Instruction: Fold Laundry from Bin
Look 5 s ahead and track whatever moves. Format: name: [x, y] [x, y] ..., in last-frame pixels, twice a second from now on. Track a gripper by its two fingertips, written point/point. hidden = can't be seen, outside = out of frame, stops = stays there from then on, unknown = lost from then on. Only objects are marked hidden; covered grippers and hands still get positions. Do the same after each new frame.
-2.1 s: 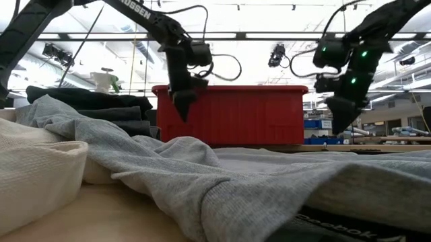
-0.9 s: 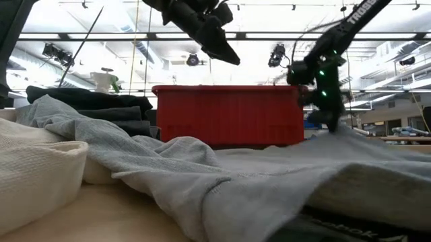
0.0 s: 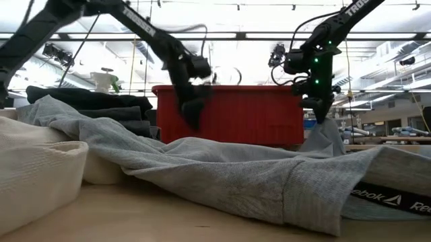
grey Reebok t-shirt: [259, 169] [259, 169] [259, 169] [259, 168] [255, 158] [249, 139] [250, 141] [252, 140] [252, 138] [253, 129] [257, 113]
robot's left gripper: [197, 128]/[200, 129] [195, 142]/[197, 146] [193, 150]/[194, 154] [195, 130]/[195, 130] [189, 85]/[189, 85] [183, 66]/[183, 66] [179, 70]/[179, 70] [195, 47]/[195, 47] [183, 38]/[183, 38] [174, 3]/[174, 3] outside
robot's right gripper: [321, 122]/[322, 122] [315, 122]/[315, 122] [323, 123]/[323, 123] [330, 124]/[330, 123] [319, 93]/[319, 93] [333, 67]/[333, 67] [326, 70]/[327, 70] [323, 51]/[323, 51] [339, 49]/[339, 49] [364, 27]/[363, 28] outside

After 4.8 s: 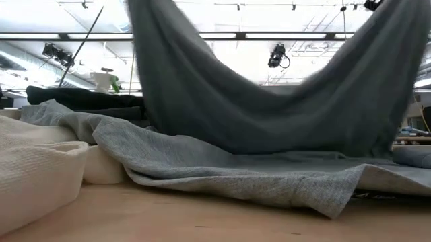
grey Reebok t-shirt: [256, 121] [258, 101] [242, 115] [228, 142] [220, 159] stops
robot's left gripper: outside outside outside [44, 35]/[43, 35] [79, 61]/[33, 58] [59, 52]/[19, 52] [59, 108]/[34, 121] [62, 81]/[40, 87] [122, 81]/[107, 86] [78, 106]/[54, 108] [59, 117]/[57, 117]
robot's right gripper: outside outside outside outside outside outside [400, 31]/[382, 47] outside/[421, 109] [383, 101]/[365, 108] [302, 58]/[295, 68] [296, 50]/[289, 60]

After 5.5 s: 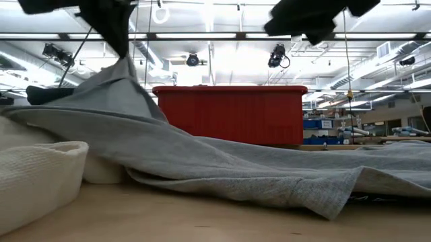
grey Reebok t-shirt: [219, 159] [219, 158] [220, 158] [221, 158] [225, 159] [227, 160] [227, 160] [226, 160] [226, 160] [228, 161] [230, 161]
robot's left gripper: [123, 59]/[123, 59] [132, 51]/[132, 51] [136, 45]/[135, 45] [148, 40]/[148, 40] [122, 48]/[115, 51] [125, 91]/[118, 95] [120, 124]/[110, 133] [128, 126]/[118, 134] [133, 115]/[132, 116] [157, 94]/[157, 94] [159, 95]/[159, 96]
robot's right gripper: [275, 23]/[268, 35] [189, 32]/[193, 40] [138, 42]/[153, 50] [143, 70]/[150, 73] [151, 78]/[152, 79] [163, 84]/[164, 84] [162, 81]/[162, 81] [156, 77]/[157, 77] [137, 71]/[139, 73] [133, 62]/[139, 70] [125, 71]/[140, 81]

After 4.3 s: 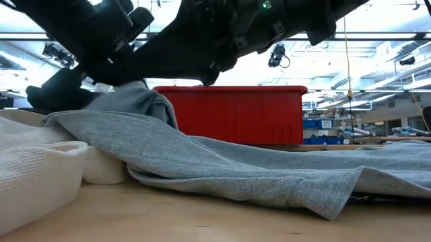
grey Reebok t-shirt: [227, 161] [229, 161] [231, 161] [233, 161] [238, 163] [276, 165] [277, 164] [277, 163] [277, 157] [281, 121] [267, 102]
robot's left gripper: [148, 97]/[148, 98] [158, 98]/[157, 98] [167, 89]/[166, 89] [171, 89]/[171, 89] [166, 94]/[165, 95] [163, 97]/[162, 97] [162, 99]/[161, 100] [161, 89]/[161, 90] [159, 77]/[158, 78] [163, 62]/[163, 63] outside
robot's right gripper: [133, 66]/[137, 72] [130, 54]/[142, 64] [131, 87]/[144, 93] [107, 50]/[124, 61] [133, 132]/[138, 129] [230, 130]/[231, 129] [247, 132]/[248, 130] [185, 114]/[189, 111] [205, 165]/[208, 156] [212, 79]/[212, 80] [169, 4]/[169, 6]

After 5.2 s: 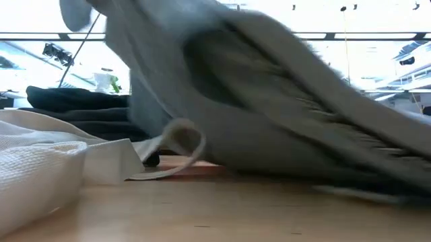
grey Reebok t-shirt: [256, 104] [246, 126] [187, 148] [222, 149] [290, 152] [329, 156] [328, 157] [328, 159] [323, 168] [324, 166] [326, 164]
robot's left gripper: outside outside outside outside outside [325, 16]/[321, 21] outside [318, 0]/outside [316, 34]/[300, 38] [313, 31]/[303, 27] [311, 23]/[305, 10]
robot's right gripper: outside outside outside outside outside outside outside outside outside [327, 43]/[330, 43] [313, 68]/[314, 68]

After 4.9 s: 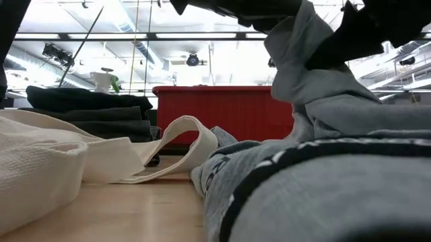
grey Reebok t-shirt: [325, 163] [331, 168] [338, 174] [340, 178] [340, 179] [340, 179] [329, 169] [318, 165] [313, 164] [313, 164] [326, 147]
robot's left gripper: [313, 19]/[307, 5] [261, 27]/[246, 20] [234, 90]/[212, 90] [253, 81]/[237, 77] [290, 114]/[283, 127] [301, 129]/[302, 134] [269, 106]/[270, 106] [258, 108]/[262, 112] [234, 69]/[228, 65] [223, 88]/[217, 88] [224, 88]/[217, 88]
robot's right gripper: [309, 68]/[312, 66] [355, 84]/[355, 84] outside [430, 93]/[428, 81] outside outside outside outside/[425, 55] [394, 111]/[365, 104] [407, 151]/[377, 137] [367, 88]/[366, 88]

